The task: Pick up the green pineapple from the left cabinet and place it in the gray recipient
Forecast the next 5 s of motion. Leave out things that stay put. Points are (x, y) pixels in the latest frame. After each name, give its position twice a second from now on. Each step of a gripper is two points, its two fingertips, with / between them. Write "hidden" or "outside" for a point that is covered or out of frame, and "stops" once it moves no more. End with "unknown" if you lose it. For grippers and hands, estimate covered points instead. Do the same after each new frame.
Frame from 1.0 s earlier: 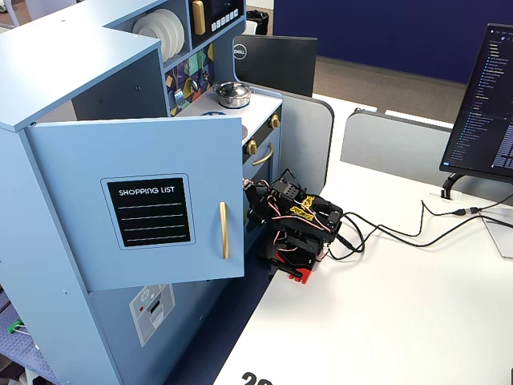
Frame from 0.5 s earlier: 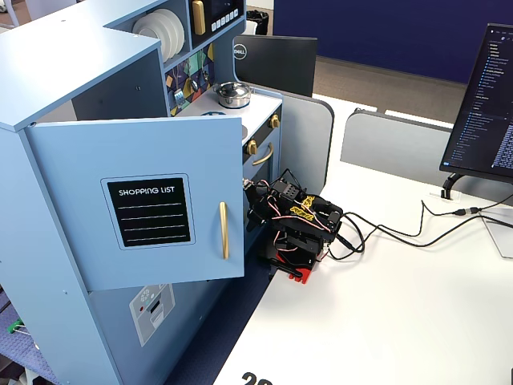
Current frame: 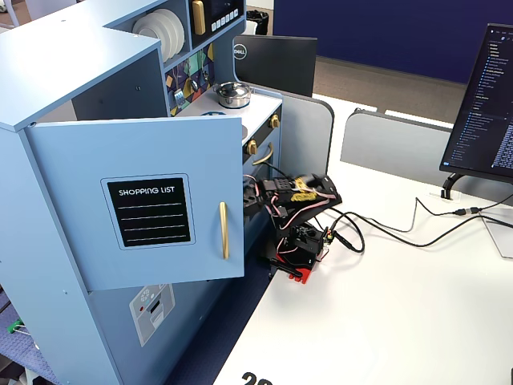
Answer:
green toy pineapple: hidden hidden hidden hidden hidden hidden (235, 99) (206, 107) hidden hidden hidden
black robot gripper: (206, 214)/(210, 206) (192, 205)/(201, 187) (180, 203)/(189, 183) (173, 202)/(181, 183) (169, 200)/(175, 187) (183, 186)/(189, 175) (211, 134)/(219, 124) (199, 115)/(208, 106) (194, 135)/(202, 125) (211, 159)/(220, 145) (219, 188)/(226, 177)

